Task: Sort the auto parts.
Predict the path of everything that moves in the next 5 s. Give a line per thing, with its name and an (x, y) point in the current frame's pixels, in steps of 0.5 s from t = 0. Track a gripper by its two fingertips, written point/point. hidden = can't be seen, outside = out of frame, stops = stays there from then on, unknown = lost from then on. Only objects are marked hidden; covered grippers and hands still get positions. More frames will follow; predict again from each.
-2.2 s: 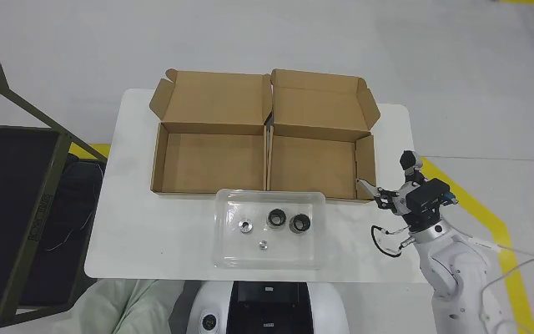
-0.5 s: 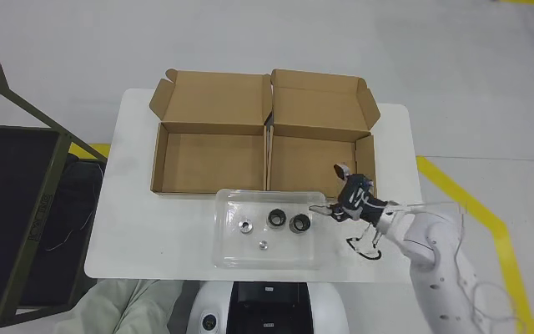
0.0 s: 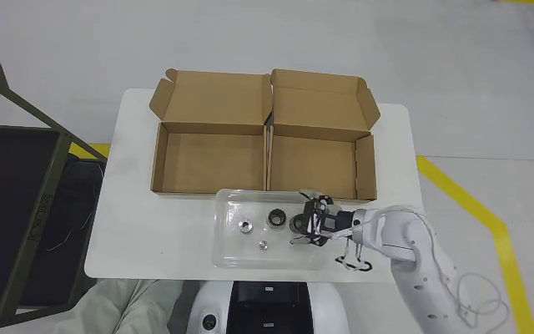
black cylindrical bushing: (300, 223) hidden hidden hidden hidden hidden (293, 211) (291, 181) (289, 161) (289, 160) (293, 166)
robot's right gripper: (292, 245)/(303, 191) (293, 248)/(301, 195) (295, 249)/(301, 199) (296, 245)/(301, 202) (297, 233)/(299, 211) (294, 233)/(297, 211) (294, 221)/(299, 197) (287, 192)/(297, 168) (280, 175)/(293, 147) (278, 177)/(295, 144) (281, 186)/(301, 151)

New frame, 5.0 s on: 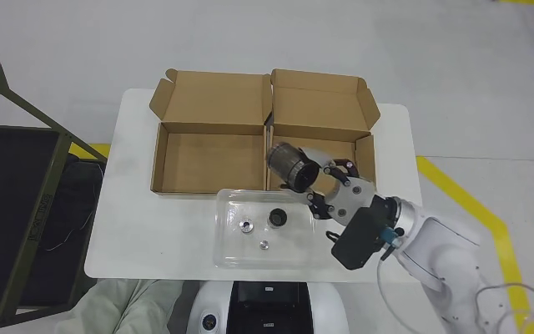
black cylindrical bushing: (293, 166) (291, 165) (289, 164) (288, 159) (290, 154) (290, 156) (289, 158) (289, 160) hidden hidden (289, 160)
robot's right gripper: (281, 186)/(301, 151) (282, 184)/(300, 150) (279, 179)/(295, 149) (279, 170)/(292, 146) (283, 161)/(296, 143) (284, 161)/(296, 145) (282, 163)/(294, 147) (280, 165)/(292, 150) (275, 169)/(295, 142) (265, 181)/(284, 144) (257, 216)/(270, 170)

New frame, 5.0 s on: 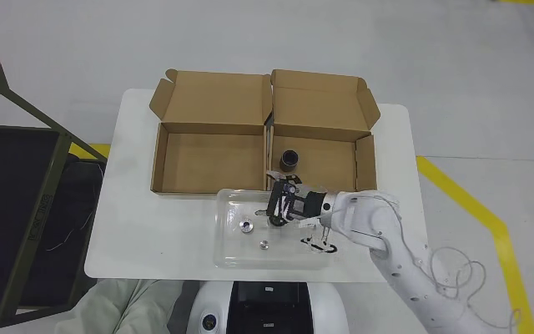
black cylindrical bushing: (278, 218) hidden hidden hidden hidden hidden (267, 218) (256, 205) (259, 182) (272, 164) (301, 154)
robot's right gripper: (257, 216)/(270, 170) (263, 241)/(267, 195) (270, 239)/(273, 198) (274, 238)/(277, 200) (275, 234)/(278, 202) (273, 229)/(274, 209) (265, 232)/(266, 211) (250, 217)/(251, 194) (244, 203)/(247, 175) (268, 179)/(277, 148) (294, 170)/(308, 137)

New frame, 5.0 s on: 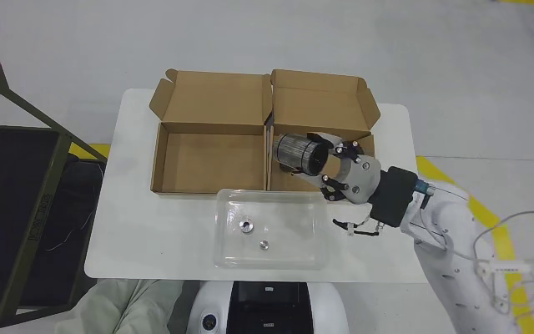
black cylindrical bushing: (301, 154) (308, 156) (315, 150) (322, 144) (322, 148) (321, 154) (317, 158) (311, 160) stops
robot's right gripper: (294, 170)/(308, 137) (300, 173)/(316, 139) (301, 161)/(316, 137) (312, 150)/(326, 132) (316, 152)/(329, 140) (312, 156)/(324, 146) (306, 161)/(318, 151) (301, 164)/(315, 152) (297, 166)/(320, 143) (285, 178)/(305, 147) (266, 213)/(281, 166)

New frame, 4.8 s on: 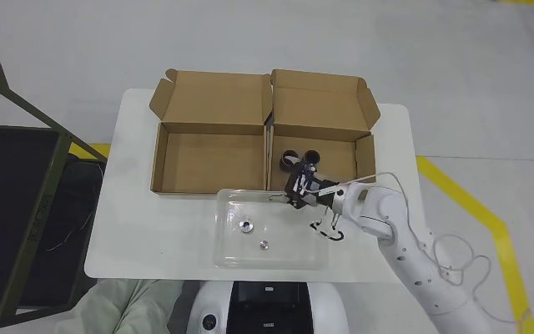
small silver metal fitting: (264, 245) (264, 245) (264, 245) (264, 245) hidden hidden hidden (249, 225) (251, 214) (255, 196) (263, 181)
robot's right gripper: (270, 202)/(289, 158) (265, 225)/(277, 175) (267, 243)/(268, 199) (269, 252)/(266, 216) (267, 255)/(262, 226) (264, 256)/(260, 233) (260, 245)/(259, 238) (254, 234)/(253, 227) (247, 221)/(247, 213) (251, 204)/(251, 195) (262, 184)/(265, 174)

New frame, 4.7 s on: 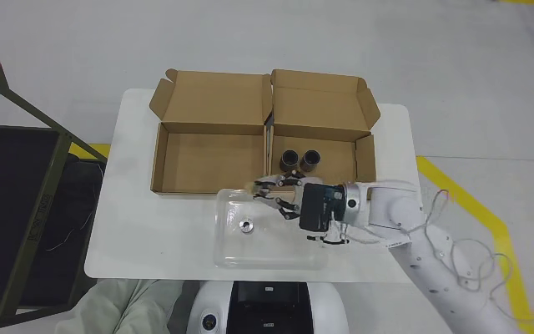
small silver metal fitting: (256, 189) (268, 176) (276, 167) (278, 165) (272, 163) (257, 157) (238, 158) (224, 156) hidden hidden hidden
robot's right gripper: (254, 195)/(255, 185) (269, 180)/(272, 169) (276, 172)/(279, 162) (276, 171)/(280, 161) (273, 168)/(277, 158) (254, 162)/(258, 154) (234, 161)/(237, 154) (220, 156)/(222, 150) (213, 164)/(215, 159) (213, 168)/(215, 162) (212, 172)/(217, 160)

